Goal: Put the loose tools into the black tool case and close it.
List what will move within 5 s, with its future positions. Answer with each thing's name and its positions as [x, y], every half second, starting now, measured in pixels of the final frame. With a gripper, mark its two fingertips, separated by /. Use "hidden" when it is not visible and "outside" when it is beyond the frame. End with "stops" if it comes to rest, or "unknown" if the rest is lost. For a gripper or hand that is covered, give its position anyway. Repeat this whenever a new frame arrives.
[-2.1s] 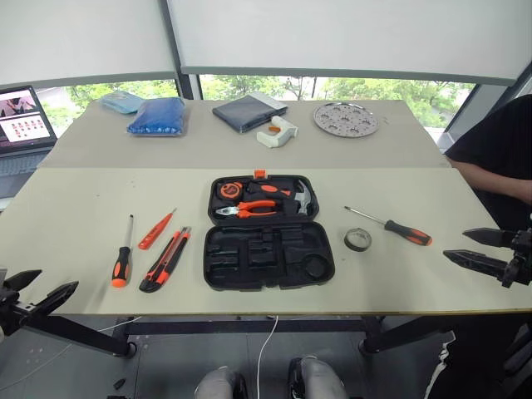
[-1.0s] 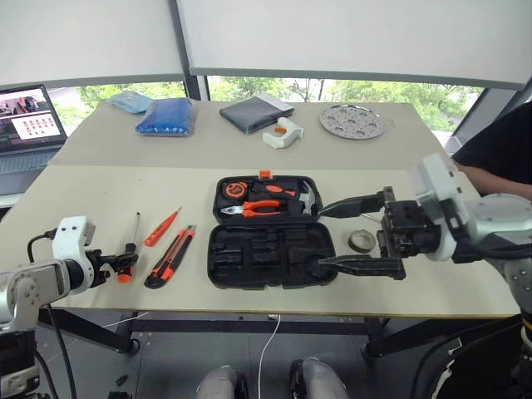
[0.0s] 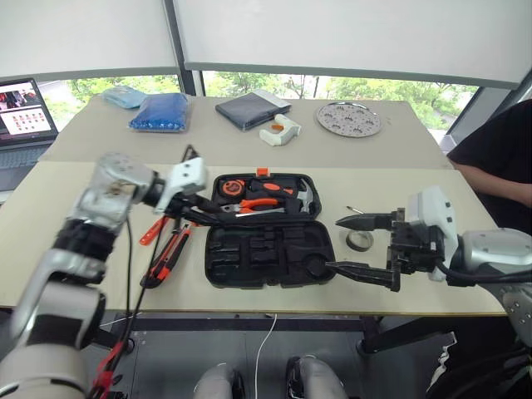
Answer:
black and orange screwdriver: [231, 216] [254, 230] [260, 225] [263, 228] [258, 227] [252, 227] stops
black and orange screwdriver: [399, 229] [399, 229] [404, 229] [404, 229] [404, 229] [396, 225] [383, 211] [314, 211] [283, 231] [278, 234] [278, 234]
black and orange utility knife: [166, 257] [169, 255] [175, 253] [176, 253] [173, 254] [167, 259] stops
left gripper: [224, 212]/[219, 224] [245, 228]/[241, 234] [254, 223]/[249, 229] [264, 219]/[262, 230] [263, 188]/[257, 201] [268, 199]/[267, 239] [242, 210]/[240, 248] [227, 212]/[224, 248] [225, 211]/[223, 247] [226, 209]/[229, 246] [227, 204]/[234, 241]
right gripper: [335, 223]/[325, 264] [344, 217]/[327, 255] [341, 219]/[325, 259] [342, 216]/[325, 255] [407, 235]/[382, 261] [418, 229]/[408, 237] [401, 215]/[392, 224] [332, 211]/[327, 222] [297, 227]/[295, 239] [293, 230]/[291, 247] [286, 221]/[281, 236]

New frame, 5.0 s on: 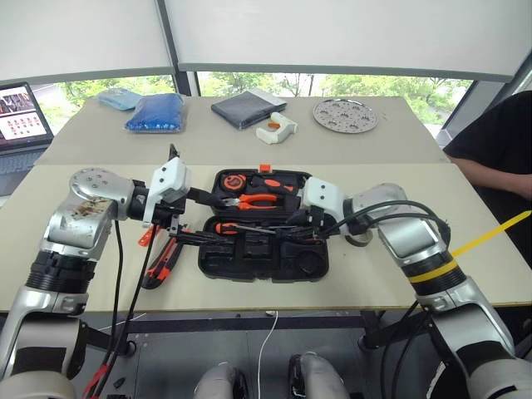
orange voltage tester pen: [155, 228] [155, 228] [155, 228] [155, 228] [157, 227] [161, 225] [157, 225] [170, 224] [233, 238] [240, 239] [241, 240]
left gripper: [227, 204]/[234, 241] [227, 204]/[234, 241] [228, 204]/[234, 241] [229, 203]/[234, 241] [206, 208]/[214, 242] [117, 230]/[142, 245] [150, 211]/[169, 222] [173, 219]/[177, 225] [237, 233]/[234, 242] [245, 233]/[240, 245] [247, 222]/[241, 245]
right gripper: [286, 221]/[281, 236] [280, 229]/[277, 235] [277, 231]/[275, 236] [276, 232]/[275, 237] [279, 229]/[276, 241] [293, 211]/[283, 250] [296, 211]/[283, 250] [309, 227]/[294, 267] [311, 246]/[298, 286] [311, 246]/[297, 284] [312, 244]/[297, 281]

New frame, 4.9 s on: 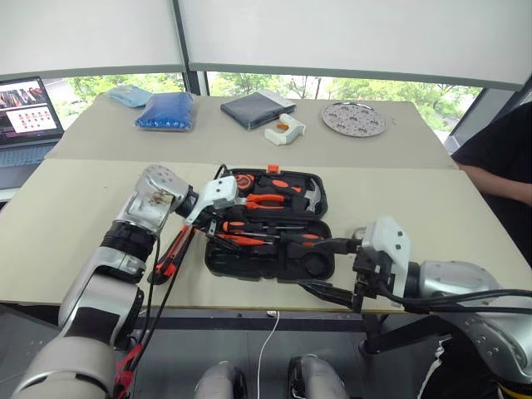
left gripper: [249, 224]/[241, 249] [241, 217]/[240, 233] [243, 231]/[241, 237] [250, 233]/[247, 237] [237, 219]/[234, 224] [248, 235]/[245, 239] [253, 237]/[250, 240] [248, 233]/[245, 237] [247, 234]/[245, 238] [249, 234]/[246, 238] [252, 235]/[250, 239]

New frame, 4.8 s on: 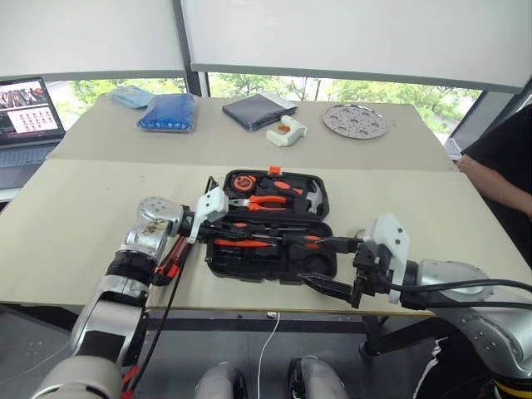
black and orange utility knife: [175, 254] [177, 253] [177, 254] [177, 256] [171, 259] [170, 260] [174, 258] [176, 242] [220, 247] [251, 263] [255, 265]
left gripper: [252, 234]/[249, 238] [252, 237]/[250, 241] [253, 237]/[251, 241] [253, 239]/[251, 243] [220, 225]/[222, 234] [183, 228]/[194, 242] [165, 246]/[186, 260] [177, 232]/[192, 244] [221, 239]/[222, 252] [252, 254]/[247, 270] [258, 252]/[256, 274]
right gripper: [314, 242]/[298, 275] [314, 242]/[297, 275] [313, 241]/[296, 275] [312, 241]/[294, 274] [310, 236]/[292, 269] [299, 235]/[285, 272] [287, 239]/[277, 279] [295, 244]/[285, 284] [301, 247]/[289, 286] [306, 249]/[291, 287] [309, 251]/[294, 287]

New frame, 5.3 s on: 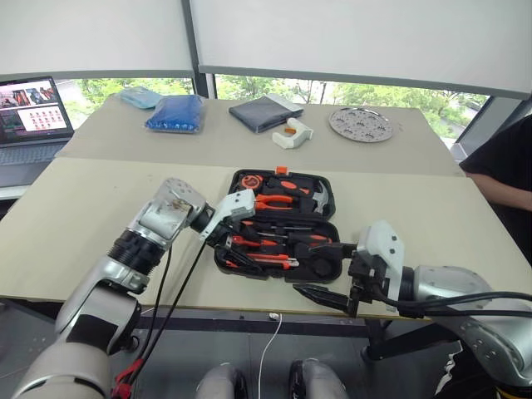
roll of black tape: hidden hidden hidden [369, 243] [369, 243] [371, 243] [372, 243] [368, 243] [349, 247] [322, 262] [321, 264]
left gripper: [261, 242]/[261, 270] [247, 251]/[244, 256] [224, 251]/[220, 256] [232, 254]/[229, 259] [255, 251]/[251, 256] [259, 224]/[258, 240] [262, 199]/[263, 227] [261, 210]/[258, 245] [256, 213]/[253, 249] [256, 213]/[252, 249] [243, 214]/[241, 242]
right gripper: [308, 250]/[293, 286] [308, 249]/[293, 286] [308, 253]/[293, 288] [310, 252]/[294, 288] [311, 254]/[295, 289] [340, 245]/[320, 276] [368, 237]/[346, 261] [361, 240]/[345, 254] [344, 246]/[336, 250] [317, 260]/[310, 269] [326, 248]/[322, 265]

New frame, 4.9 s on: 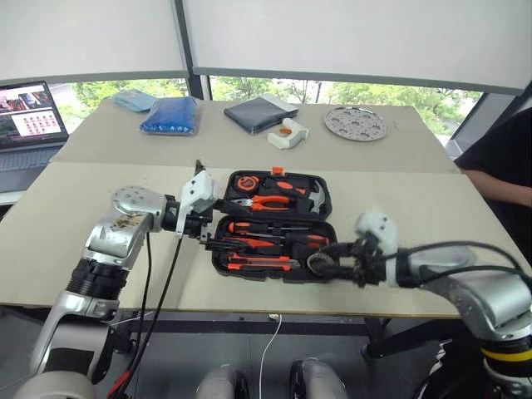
black and orange screwdriver: [262, 228] [262, 228] [258, 237] [257, 249] [255, 249] [254, 248] [253, 243] [258, 225] hidden hidden hidden
black and orange screwdriver: [291, 239] [291, 239] [288, 248] [289, 260] [287, 260] [284, 260] [283, 255] [287, 235] hidden hidden hidden
orange voltage tester pen: [250, 243] [250, 243] [246, 254] [245, 267] [242, 267] [241, 266] [240, 260] [246, 241] hidden hidden hidden
black and orange utility knife: [258, 263] [258, 263] [256, 275] [256, 289] [254, 290] [253, 290] [250, 282] [255, 260] hidden hidden hidden
roll of black tape: [321, 264] [321, 264] [322, 273] [324, 289] [321, 289] [319, 288] [316, 282] [318, 260] hidden hidden hidden
black tool case: [276, 228] [276, 228] [274, 237] [273, 249] [271, 249] [270, 249] [268, 240] [273, 214] [269, 229] [266, 244] [278, 249]
left gripper: [254, 212]/[250, 246] [202, 223]/[202, 227] [210, 246]/[209, 251] [210, 249]/[209, 255] [223, 211]/[221, 216] [228, 206]/[225, 212] [218, 195]/[213, 207] [215, 175]/[215, 183] [187, 197]/[194, 209] [158, 218]/[174, 235] [207, 189]/[209, 195]
right gripper: [319, 250]/[314, 270] [353, 239]/[351, 242] [338, 244]/[337, 248] [340, 258]/[337, 265] [335, 212]/[317, 224] [324, 202]/[319, 207] [326, 197]/[326, 203] [336, 181]/[335, 188] [348, 215]/[340, 228] [360, 248]/[344, 269] [324, 304]/[322, 308]

